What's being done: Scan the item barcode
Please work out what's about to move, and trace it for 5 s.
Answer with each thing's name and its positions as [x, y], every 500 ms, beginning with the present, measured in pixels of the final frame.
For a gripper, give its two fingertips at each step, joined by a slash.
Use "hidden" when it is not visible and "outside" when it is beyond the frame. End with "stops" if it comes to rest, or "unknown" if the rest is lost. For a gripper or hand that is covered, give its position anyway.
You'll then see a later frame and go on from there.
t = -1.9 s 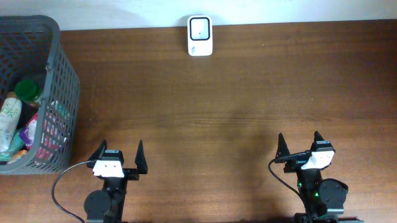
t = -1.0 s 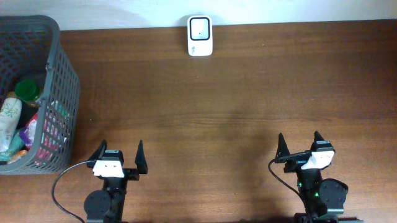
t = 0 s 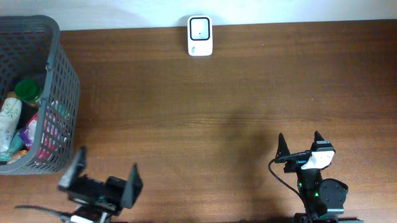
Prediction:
pink and purple packet: [38, 136] [38, 136] [38, 136] [38, 136] [38, 136] [38, 136] [45, 139] [37, 125] [23, 62] [118, 35] [201, 71]
robot's left gripper: [79, 145]/[128, 160] outside outside outside/[11, 101] [15, 116]/[46, 103] [28, 136]/[56, 120] [45, 140]/[64, 129] [48, 125]/[48, 125] outside [133, 15]/[133, 15] [218, 80]/[218, 80]

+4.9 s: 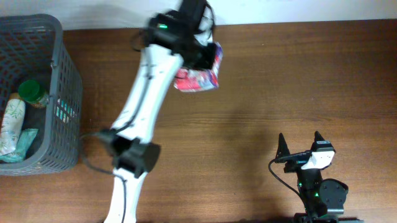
pink and purple packet: [199, 68] [207, 82] [215, 97] [220, 105] stops
small teal tissue pack: [65, 110] [65, 110] [65, 110] [64, 111] [61, 114] [60, 116] hidden [58, 115] [57, 114] stops
robot's left gripper: [210, 64]/[210, 64] [205, 86]/[231, 89] [155, 47]/[155, 47] [98, 97]/[98, 97] [62, 107]/[62, 107] [69, 95]/[70, 95] [69, 61]/[71, 60] [69, 63]/[71, 63] [62, 54]/[78, 52] [146, 54]/[173, 57] [199, 104]/[221, 107]

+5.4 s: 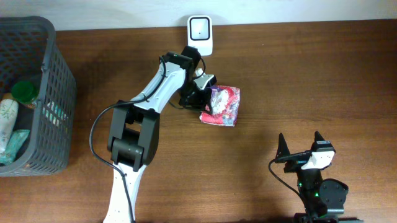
pink and purple packet: [221, 106] [205, 92] [213, 96] [220, 100] stops
small teal tissue pack: [55, 113] [55, 113] [55, 113] [55, 113] hidden [55, 113] [55, 113] [55, 113] [55, 113] [41, 90] [26, 67]
robot's left gripper: [210, 113]/[212, 113] [195, 103]/[200, 100] [207, 113]/[207, 113] [208, 104]/[224, 99] [139, 33]/[164, 29] outside/[17, 37] outside/[14, 109] outside/[21, 128] [28, 123]/[47, 109] [51, 123]/[62, 113] [40, 97]/[40, 97]

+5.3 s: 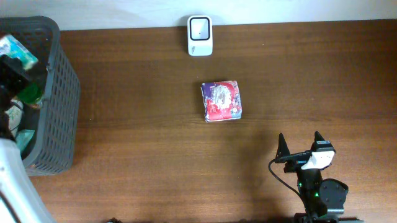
pink and purple packet: [221, 101] [221, 101] [223, 101] [232, 102] [235, 103] stops
small teal tissue pack: [17, 53] [133, 68] [189, 89] hidden [207, 107] [198, 105] stops
robot's left gripper: [17, 62]/[17, 62] [153, 54]/[153, 54] [187, 96]/[187, 96] [201, 102]/[201, 102] [210, 111]/[210, 111] [190, 103]/[203, 103] [97, 32]/[137, 20] outside/[3, 87] [4, 136]/[34, 119] [10, 156]/[29, 135] outside/[22, 123]

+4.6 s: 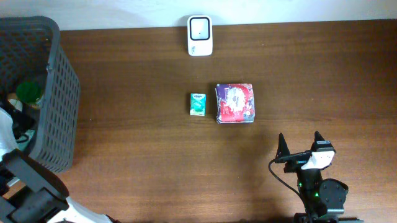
mint green wipes pouch: [16, 148] [16, 148] [19, 148] [20, 149] hidden hidden hidden hidden [36, 43] [148, 79] [202, 154]
robot's left gripper: [5, 149]/[24, 130] [2, 132]/[24, 124] [23, 131]/[25, 130] [19, 136]/[45, 122] [33, 146]/[46, 136] [28, 152]/[44, 137] [29, 159]/[29, 159] [20, 112]/[20, 112] [53, 62]/[53, 62] [147, 67]/[147, 67] [171, 101]/[192, 112]

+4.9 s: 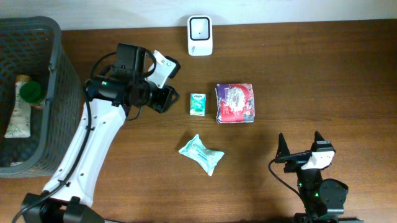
mint green wipes pouch: [202, 154] [202, 154] [202, 154] [186, 126] [180, 106] [181, 101] stops
robot's left gripper: [168, 92]/[179, 98] [180, 145]/[211, 142] [190, 167]/[215, 152] [190, 146]/[192, 145] [170, 84]/[172, 84] [169, 81]/[189, 84] [13, 76]/[55, 52] outside/[11, 116] outside/[12, 121] [12, 165]/[27, 144] [27, 166]/[33, 158]

